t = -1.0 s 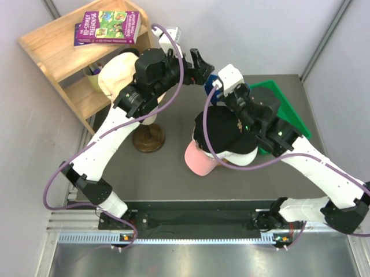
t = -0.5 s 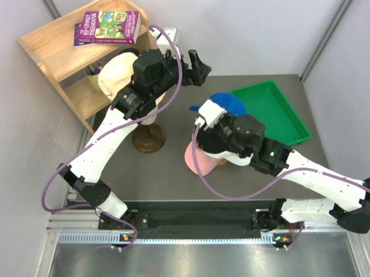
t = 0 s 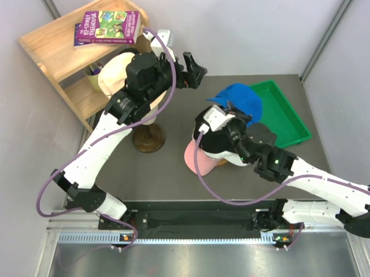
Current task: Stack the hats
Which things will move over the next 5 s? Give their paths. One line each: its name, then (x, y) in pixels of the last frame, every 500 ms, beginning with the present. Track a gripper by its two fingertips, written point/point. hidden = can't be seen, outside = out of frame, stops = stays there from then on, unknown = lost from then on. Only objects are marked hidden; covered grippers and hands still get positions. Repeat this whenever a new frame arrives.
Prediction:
blue baseball cap: (239, 103) (229, 114) (220, 124) (216, 130) (216, 133) (214, 137) (213, 140) stops
robot's left gripper: (184, 67)/(205, 69) (184, 67)/(205, 69) (182, 67)/(204, 69) (181, 73)/(203, 76) (185, 82)/(205, 85) (208, 107)/(222, 111) (209, 114)/(224, 118) (206, 110)/(221, 113) (204, 97)/(222, 101) (177, 54)/(202, 58) (79, 77)/(108, 65)
robot's right gripper: (227, 101)/(228, 101) (220, 105)/(220, 105) (201, 129)/(201, 129) (201, 144)/(201, 144) (200, 149)/(208, 138) (204, 150)/(219, 133) (212, 136)/(234, 114) (214, 114)/(234, 104) (228, 107)/(247, 104) (255, 89)/(277, 92) (284, 84)/(308, 92)

